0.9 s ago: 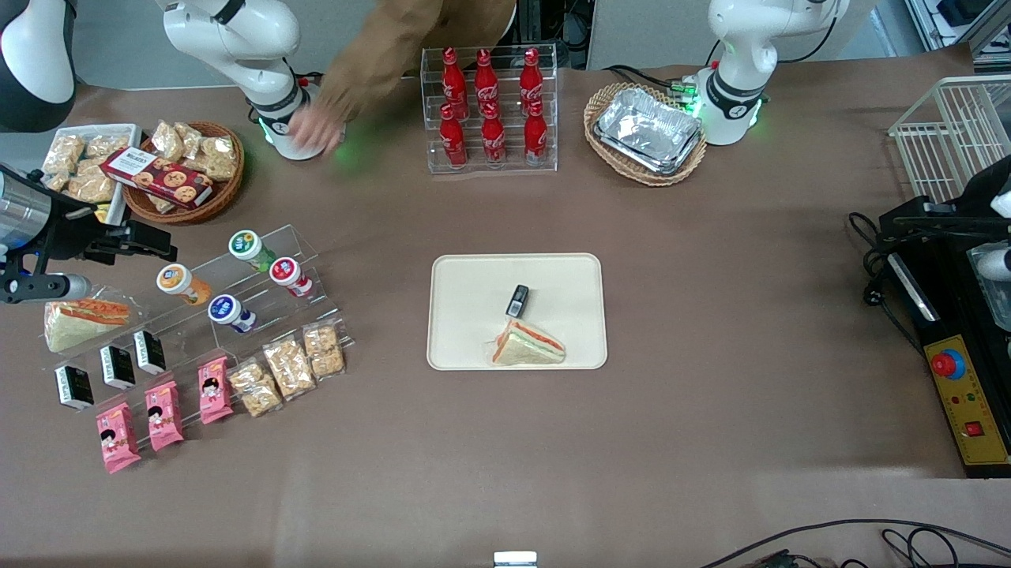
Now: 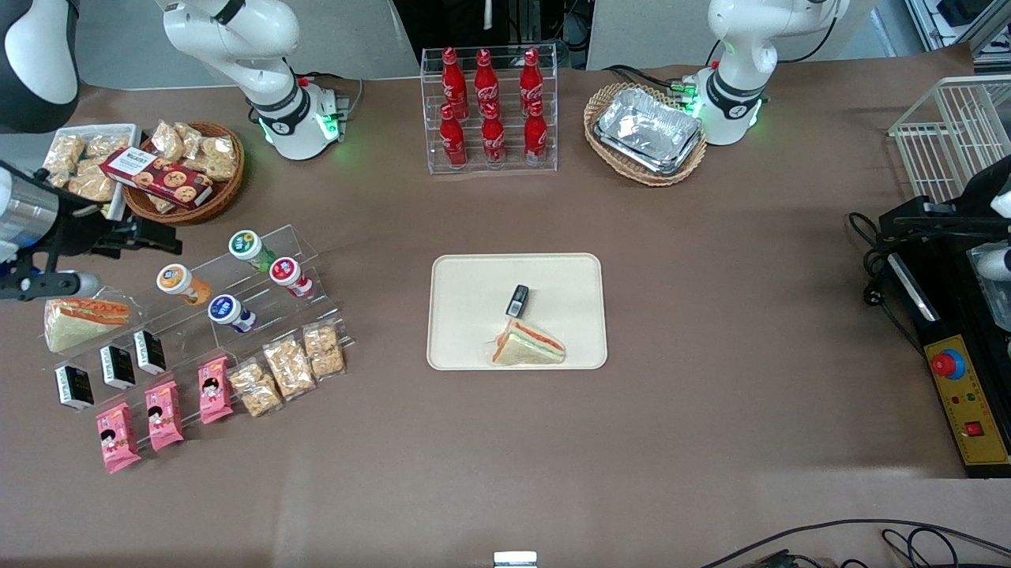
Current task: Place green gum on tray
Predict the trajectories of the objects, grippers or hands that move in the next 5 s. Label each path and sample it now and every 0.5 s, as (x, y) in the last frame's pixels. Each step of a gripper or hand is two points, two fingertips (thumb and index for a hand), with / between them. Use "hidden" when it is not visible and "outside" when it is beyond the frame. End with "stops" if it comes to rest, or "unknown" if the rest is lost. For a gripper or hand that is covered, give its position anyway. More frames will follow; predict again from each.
green gum bottle: (253, 249) (253, 249) (253, 249) (253, 249) (253, 249) (253, 249) (247, 251) (227, 237) (206, 222) (281, 215) (372, 235)
gripper: (123, 252)/(179, 248) (157, 224)/(212, 217) (186, 229)/(236, 223) (212, 246)/(258, 240) (224, 249)/(268, 243) (236, 247)/(270, 242) (230, 248)/(257, 243) (192, 232)/(222, 225) (168, 209)/(201, 201) (264, 201)/(296, 197) (361, 216)/(391, 215)

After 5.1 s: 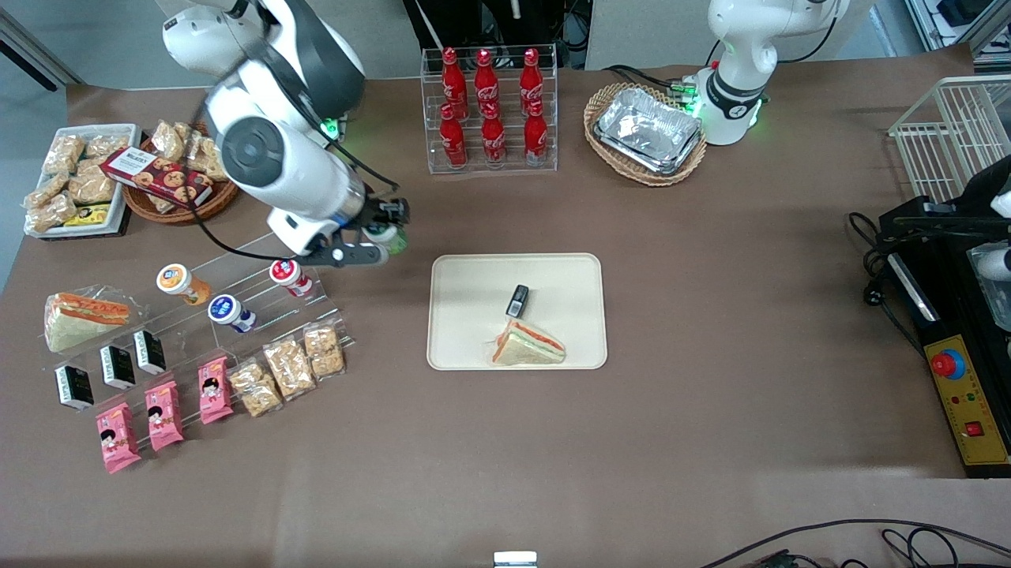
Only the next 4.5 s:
green gum bottle: (385, 238) (427, 258) (452, 271) stops
human hand on the right: outside outside outside outside outside outside (525, 14)/(532, 19) (544, 14)/(552, 19) (565, 13)/(573, 19) (586, 13)/(593, 19)
gripper: (370, 224)/(400, 222) (417, 247)/(445, 246) (443, 263)/(468, 262) (450, 268)/(474, 266) (450, 269)/(474, 267) (441, 268)/(480, 265) (441, 269)/(480, 266) (411, 280)/(453, 274) (328, 270)/(376, 261) (236, 246)/(289, 237)

